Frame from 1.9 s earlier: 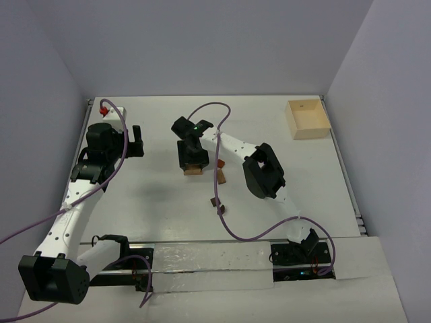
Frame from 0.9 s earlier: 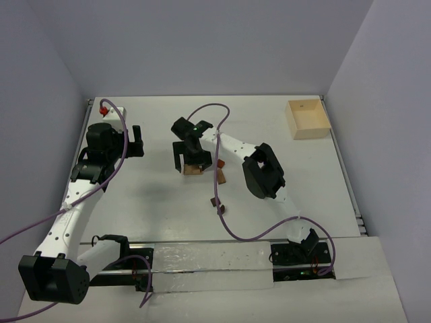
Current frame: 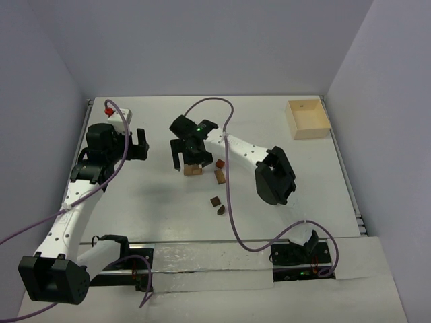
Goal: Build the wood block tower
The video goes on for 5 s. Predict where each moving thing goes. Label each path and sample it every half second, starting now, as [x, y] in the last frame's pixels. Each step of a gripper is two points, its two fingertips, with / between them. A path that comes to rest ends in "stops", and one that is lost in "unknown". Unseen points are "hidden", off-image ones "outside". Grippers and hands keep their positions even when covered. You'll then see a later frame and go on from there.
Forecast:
left gripper: [141, 129]/[146, 157] [159, 145]/[166, 165] [189, 150]/[185, 171] [197, 157]/[188, 174] [202, 160]/[191, 175] [204, 161]/[193, 175] [205, 161]/[194, 174] [205, 162]/[194, 174] [205, 162]/[193, 172] [205, 163]/[193, 172] [207, 166]/[194, 176]
right gripper: [178, 170]/[204, 166] [213, 131]/[237, 131] [237, 132]/[260, 134] [238, 134]/[260, 136] [237, 135]/[259, 137] stops

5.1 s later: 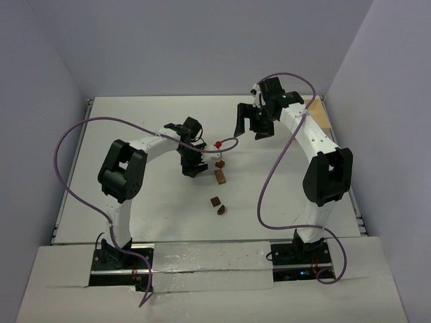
brown rectangular wood block: [220, 176] [220, 176] [220, 176] [220, 176] [220, 176] [220, 176] [221, 175] [219, 166] [203, 145] [195, 156] [190, 158]
left gripper: [207, 166]/[194, 176] [208, 162]/[194, 171] [206, 143]/[193, 154] [160, 124]/[167, 144] [151, 124]/[162, 144] [151, 125]/[162, 144] [152, 125]/[162, 145] [149, 125]/[160, 144] [130, 117]/[149, 138] [125, 115]/[148, 135] [118, 114]/[144, 134]
right gripper: [235, 137]/[256, 139] [235, 137]/[256, 139] [236, 136]/[257, 138] [229, 166]/[249, 160] [219, 176]/[238, 172] [216, 179]/[232, 174] [218, 178]/[228, 173] [216, 169]/[224, 165] [204, 149]/[211, 149] [197, 159]/[204, 157] [192, 161]/[198, 157]

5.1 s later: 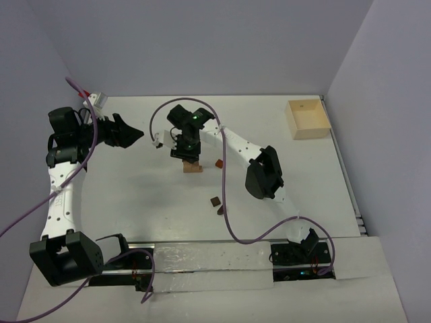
left gripper: [116, 114]/[143, 134] [116, 115]/[143, 135] [116, 115]/[143, 135] [116, 115]/[143, 135] [116, 115]/[144, 135] [116, 116]/[144, 135] [116, 116]/[144, 135] [116, 116]/[144, 135] [136, 125]/[154, 145] [183, 142]/[181, 164] [196, 148]/[187, 167]
right gripper: [191, 161]/[197, 157] [191, 166]/[197, 160] [191, 166]/[197, 160] [191, 167]/[198, 161] [192, 169]/[198, 160] [192, 170]/[198, 159] [193, 171]/[197, 158] [193, 164]/[196, 151] [230, 139]/[239, 127] [238, 147]/[256, 136] [239, 145]/[258, 134]

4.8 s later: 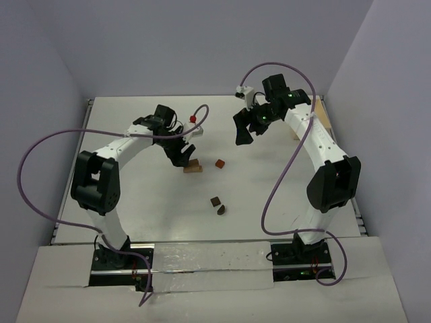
left gripper: [193, 146]/[185, 166] [200, 151]/[190, 168] [202, 154]/[191, 170] [202, 155]/[191, 170] [203, 156]/[191, 170] [203, 157]/[191, 170] [203, 158]/[191, 170] [203, 159]/[191, 170] [203, 161]/[191, 172] [204, 148]/[192, 160] [181, 137]/[179, 151]

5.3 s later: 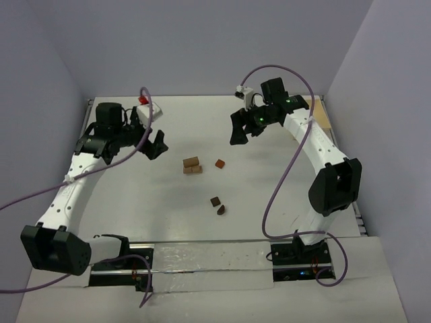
left gripper: [161, 131]/[167, 149] [142, 130]/[156, 149] [127, 130]/[148, 149] stops
right gripper: [233, 144]/[253, 136] [214, 146]/[229, 135] [200, 154]/[209, 140] [198, 172]/[205, 156] [197, 171]/[203, 156] [195, 175]/[201, 160] [195, 175]/[201, 162] [194, 173]/[200, 163] [193, 172]/[200, 164] [194, 174]/[201, 165] [194, 178]/[201, 165]

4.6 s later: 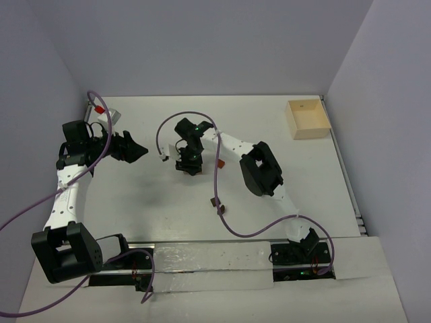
right gripper: [194, 174]/[201, 165] [194, 180]/[201, 165] [194, 180]/[201, 165] [193, 176]/[199, 160] [194, 165]/[200, 150] [214, 156]/[223, 142] [229, 157]/[238, 145] [224, 163]/[231, 151] [220, 166]/[226, 154] [220, 166]/[225, 158] [221, 161]/[227, 155]

